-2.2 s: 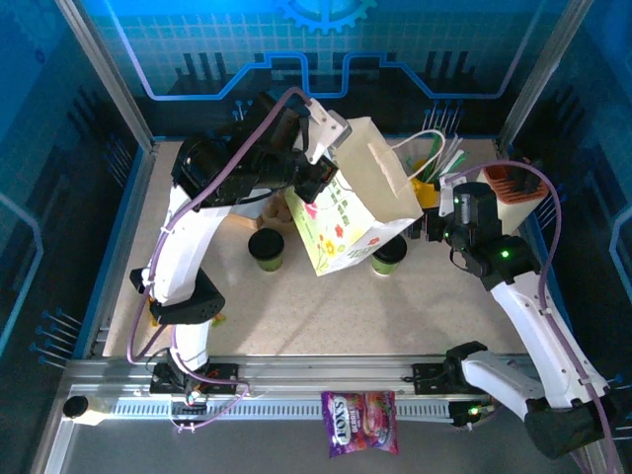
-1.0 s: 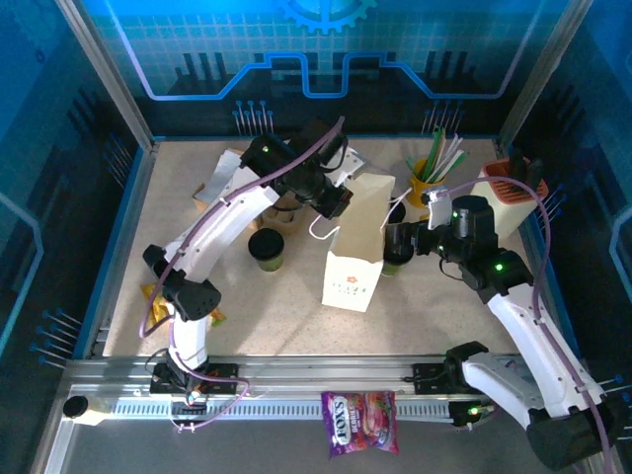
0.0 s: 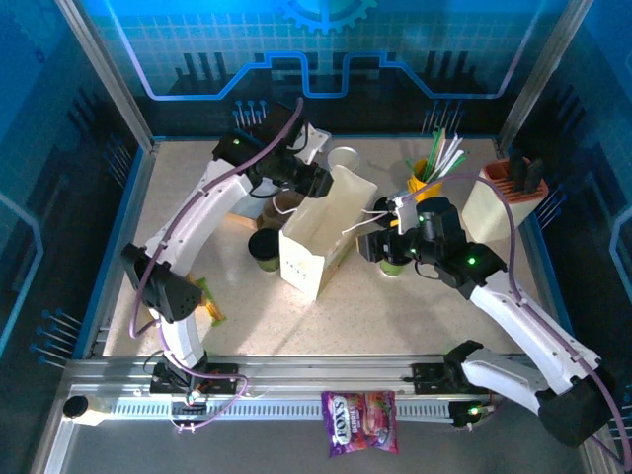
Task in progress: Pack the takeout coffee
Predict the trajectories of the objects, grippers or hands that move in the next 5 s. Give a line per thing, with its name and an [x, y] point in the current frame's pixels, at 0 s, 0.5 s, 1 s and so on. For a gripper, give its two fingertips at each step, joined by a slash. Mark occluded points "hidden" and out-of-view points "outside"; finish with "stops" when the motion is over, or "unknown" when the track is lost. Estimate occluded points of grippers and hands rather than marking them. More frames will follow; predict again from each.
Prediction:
printed paper bag: [326, 232] [318, 231] [315, 230] [315, 229] [316, 229] [322, 223] [323, 223] [326, 223] [330, 224] [331, 224] [335, 223]
robot's left gripper: [315, 182]/[328, 188] [308, 171]/[333, 183] [288, 165]/[319, 178] [258, 194]/[290, 206] [252, 208]/[285, 218] [267, 212]/[296, 220] [275, 211]/[305, 217] [291, 209]/[319, 214] [305, 216]/[331, 221] [302, 203]/[322, 207] [307, 196]/[314, 197]
robot's right gripper: [361, 237]/[391, 225] [378, 237]/[412, 225] [390, 188]/[424, 184] [343, 164]/[366, 159] [340, 175]/[362, 166] [359, 177]/[381, 167] [355, 174]/[377, 165] [354, 182]/[370, 178] [366, 180]/[380, 177] [373, 180]/[390, 177] [378, 185]/[395, 182]

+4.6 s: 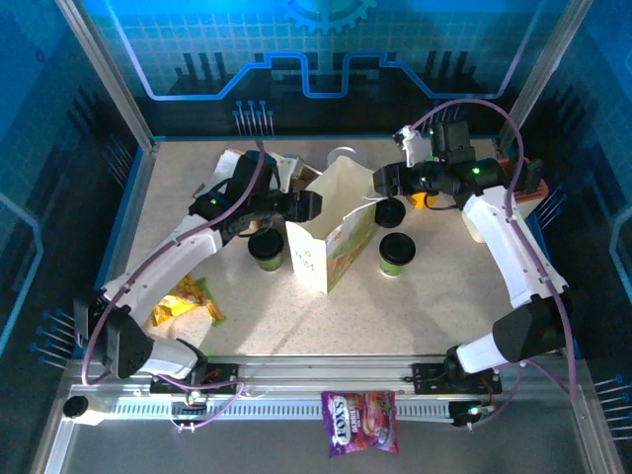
printed paper bag: [331, 224] [337, 223] [343, 231] stops
robot's left gripper: [301, 200]/[320, 203] [310, 197]/[315, 198] [316, 209]/[323, 210] [287, 187]/[313, 192] [259, 172]/[288, 169] [275, 178]/[296, 179] [282, 185]/[300, 188] [282, 189]/[298, 192] stops
robot's right gripper: [374, 181]/[391, 177] [380, 185]/[397, 182] [384, 183]/[401, 180] [386, 183]/[407, 179] [394, 176]/[423, 171] [397, 179]/[427, 173] stops

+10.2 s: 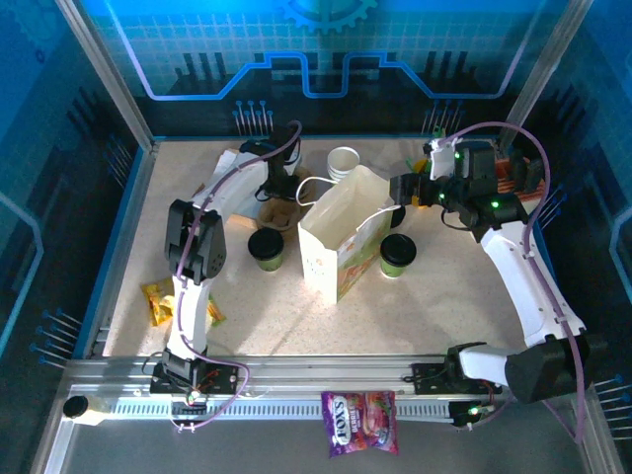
brown pulp cup carrier: [287, 198] [281, 181] [268, 161] [273, 167] [315, 177] [342, 180] [345, 187] [344, 194] [344, 202] [343, 209] [343, 214]
robot's left gripper: [281, 195]/[291, 197] [281, 179]/[291, 182] [259, 153]/[270, 155] [264, 165]/[276, 168] [310, 175]/[321, 180] [339, 179]/[349, 184] [340, 186]/[350, 190] [340, 190]/[349, 195] [339, 199]/[348, 205] [338, 208]/[347, 213] [338, 214]/[347, 219]
robot's right gripper: [393, 182]/[424, 178] [395, 182]/[426, 178] [391, 159]/[419, 155] [371, 178]/[385, 174] [378, 176]/[381, 176] [380, 182]/[380, 182] [379, 182]/[382, 181] [378, 184]/[384, 182] [377, 186]/[386, 183] stops

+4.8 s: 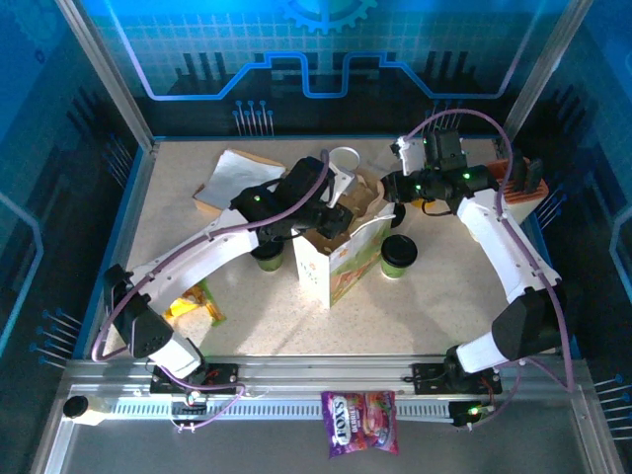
brown pulp cup carrier: [343, 213] [343, 214] [342, 218] [341, 218] [341, 217] [340, 216] [339, 217] [340, 221] [339, 224] [338, 227] [335, 227]
robot's left gripper: [338, 213]/[347, 218] [338, 216]/[347, 222] [336, 216]/[345, 223] [336, 218]/[344, 225] [334, 216]/[343, 223] [334, 215]/[343, 222] [331, 214]/[341, 221] [333, 220]/[342, 227] [334, 223]/[343, 230] stops

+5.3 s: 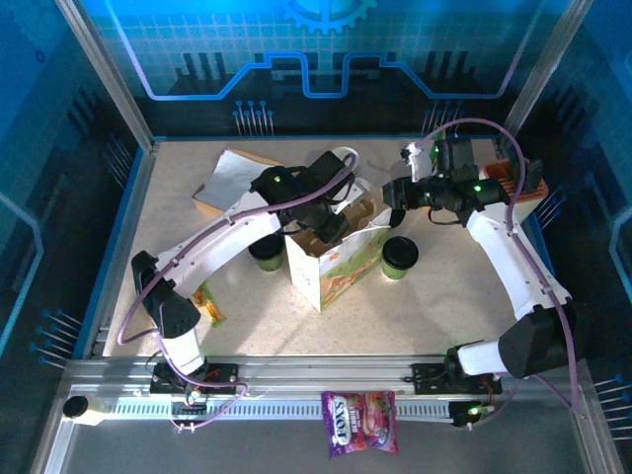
printed paper bag: [336, 243] [336, 245] [336, 245] [333, 247] [331, 249] [328, 253] [325, 256] stops
brown pulp cup carrier: [334, 226] [333, 229] [333, 231] [329, 238] [327, 245] [325, 254] [323, 262] hidden hidden hidden hidden
robot's left gripper: [329, 223]/[338, 231] [328, 226]/[337, 235] [328, 228]/[337, 237] [327, 233]/[336, 242] [325, 236]/[334, 246] [325, 248]/[334, 258] [322, 259]/[331, 269] [323, 268]/[334, 279] [324, 262]/[339, 277] [328, 238]/[346, 253] [327, 223]/[345, 238]

